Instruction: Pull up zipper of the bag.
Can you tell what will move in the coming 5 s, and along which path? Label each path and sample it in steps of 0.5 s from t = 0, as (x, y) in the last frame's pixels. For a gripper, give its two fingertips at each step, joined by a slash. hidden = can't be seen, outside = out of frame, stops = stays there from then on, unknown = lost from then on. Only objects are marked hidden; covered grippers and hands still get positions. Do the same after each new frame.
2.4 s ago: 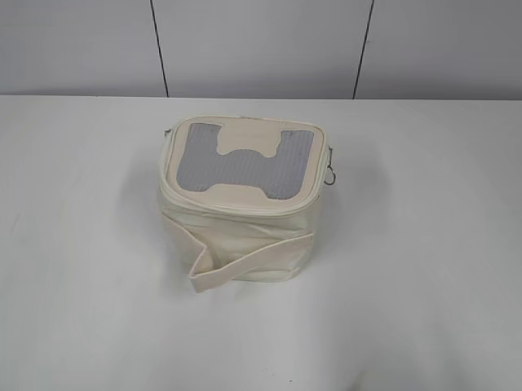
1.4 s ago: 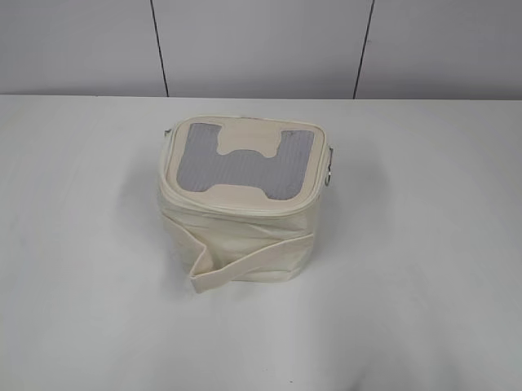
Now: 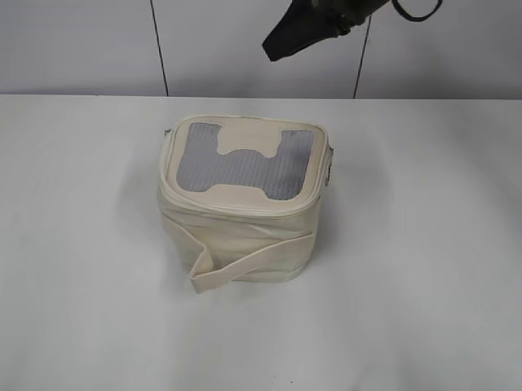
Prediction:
metal ring zipper pull: (166, 138) (166, 138) (166, 138) (161, 149) (162, 149) (162, 149) (163, 148) (164, 148) (148, 154) (166, 186) (193, 222)
robot's left gripper: outside outside (40, 153)/(60, 148) (70, 134)/(88, 131) (123, 154)/(140, 160) (138, 160)/(156, 174) (152, 152)/(169, 165) (167, 156)/(167, 156) (141, 162)/(141, 162) (140, 201)/(140, 201) (175, 267)/(175, 267)
robot's right gripper: (266, 52)/(277, 50) (223, 107)/(235, 100) (213, 128)/(224, 121) (217, 129)/(219, 128) (217, 129)/(219, 128) (217, 129)/(219, 128) (218, 129)/(219, 128) (218, 129)/(219, 128) (216, 129)/(218, 129) (208, 132)/(210, 131) (209, 131)/(211, 131)

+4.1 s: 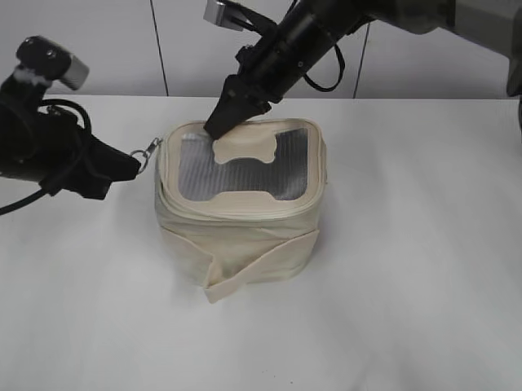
metal ring zipper pull: (144, 156) (171, 192) (197, 228) (233, 239) (275, 235) (263, 236) stops
robot's left gripper: (138, 170)/(138, 170) (146, 209)/(146, 209) (182, 274)/(182, 274) (253, 261)/(253, 261) (282, 255)/(282, 255) (243, 269)/(257, 289) (137, 115)/(155, 121) (246, 78)/(257, 87) (276, 118)/(285, 129) (280, 133)/(281, 135) (280, 133)/(281, 135)
robot's right gripper: (213, 130)/(215, 130) (209, 131)/(211, 131) (209, 131)/(211, 131) (210, 130)/(212, 130) (211, 130)/(213, 129) (209, 116)/(224, 116) (295, 67)/(310, 75) (341, 129)/(359, 133) (338, 151)/(355, 155) (341, 163)/(358, 165) (319, 174)/(338, 168)

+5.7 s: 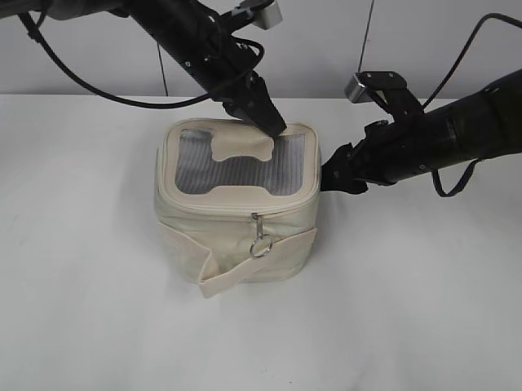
metal ring zipper pull: (260, 237) (261, 237) (262, 237) (261, 237) (232, 236) (230, 239) stops
metal ring zipper pull: hidden hidden (329, 179) (319, 211) (252, 233) (245, 239) stops
robot's left gripper: (280, 133)/(281, 135) (280, 133)/(281, 135) (278, 135)/(279, 136) (278, 135)/(279, 136) (282, 138)/(283, 139) (279, 133)/(286, 138) (244, 64)/(256, 66) (22, 69)/(36, 75) outside stops
robot's right gripper: (312, 182)/(330, 176) (313, 176)/(314, 176) (333, 197)/(334, 197) (339, 231)/(339, 230) (221, 259)/(221, 259) (240, 278)/(261, 269) (377, 279)/(410, 268) outside outside stops

